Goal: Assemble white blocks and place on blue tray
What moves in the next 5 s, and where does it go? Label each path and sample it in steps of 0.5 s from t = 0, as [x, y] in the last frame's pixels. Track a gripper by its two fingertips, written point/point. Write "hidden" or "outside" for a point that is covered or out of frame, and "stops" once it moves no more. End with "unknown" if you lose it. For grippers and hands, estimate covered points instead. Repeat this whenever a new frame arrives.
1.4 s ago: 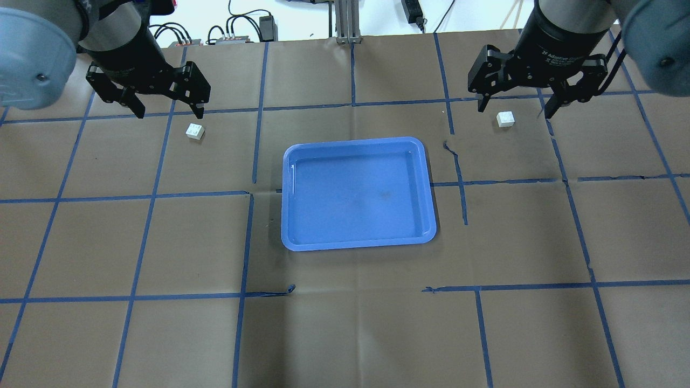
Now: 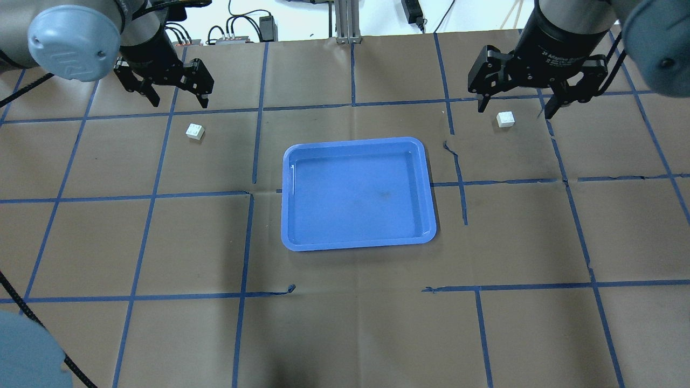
white block: [194, 131] [194, 131] [194, 131] [194, 131] [196, 133] [194, 127] [224, 110] [277, 114] [315, 150] [335, 175] [336, 181]
robot's left gripper: [158, 104]/[202, 105] [168, 101]/[204, 102] [182, 118]/[212, 120] [187, 130]/[213, 136] [187, 133]/[211, 139] [192, 132]/[203, 134] [217, 114]/[230, 115] [294, 128]/[309, 130] [327, 169]/[342, 172] [330, 182]/[344, 184] [330, 183]/[343, 188]
robot's right gripper: [482, 108]/[543, 114] [481, 108]/[542, 113] [479, 113]/[535, 104] [484, 123]/[524, 94] [488, 101]/[507, 63] [490, 84]/[496, 46] [525, 88]/[519, 53] [559, 95]/[542, 64] [556, 105]/[538, 76] [540, 113]/[526, 84] [528, 122]/[516, 93]

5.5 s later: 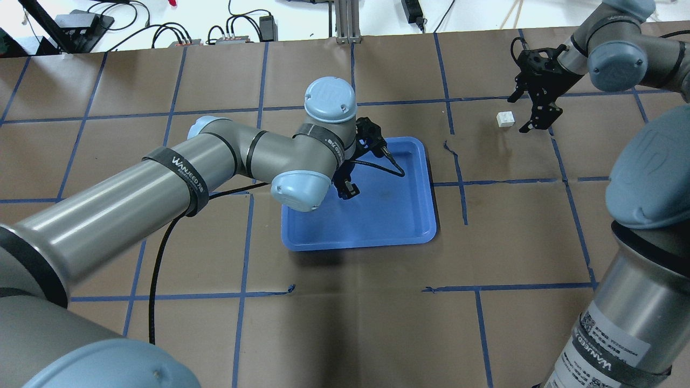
white block: [505, 120] [505, 120] [505, 120] [505, 120] [506, 118] [501, 103] [476, 98] [426, 123] [398, 149] [373, 171] [364, 181]
robot's left gripper: [335, 182]/[342, 194] [340, 184]/[341, 197] [340, 183]/[340, 198] [338, 165]/[340, 199] [304, 129]/[310, 166] [248, 104]/[264, 142] [217, 116]/[253, 142] [171, 135]/[220, 145] [141, 143]/[194, 150] stops
robot's right gripper: [522, 130]/[511, 102] [518, 138]/[508, 110] [518, 134]/[509, 108] [515, 130]/[509, 112] [514, 123]/[511, 112] [515, 108]/[512, 96] [480, 103]/[476, 91] [432, 129]/[428, 117] [397, 164]/[396, 151] [378, 181]/[378, 168] [370, 188]/[371, 175]

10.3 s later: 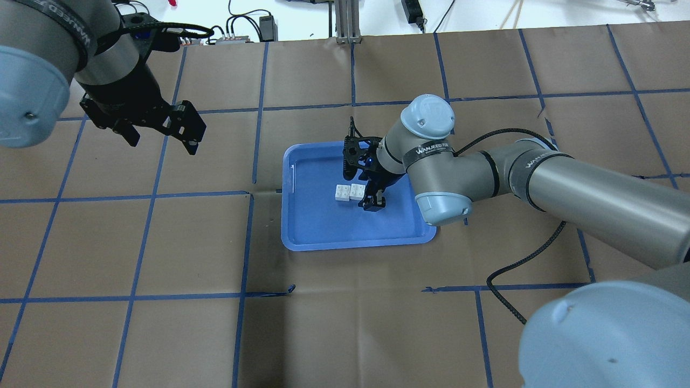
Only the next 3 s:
robot's right gripper: [362, 204]/[363, 181] [362, 203]/[363, 174] [366, 194]/[371, 159] [386, 171]/[405, 138] [413, 150]/[448, 125] [456, 139]/[504, 126] [484, 136]/[541, 129]

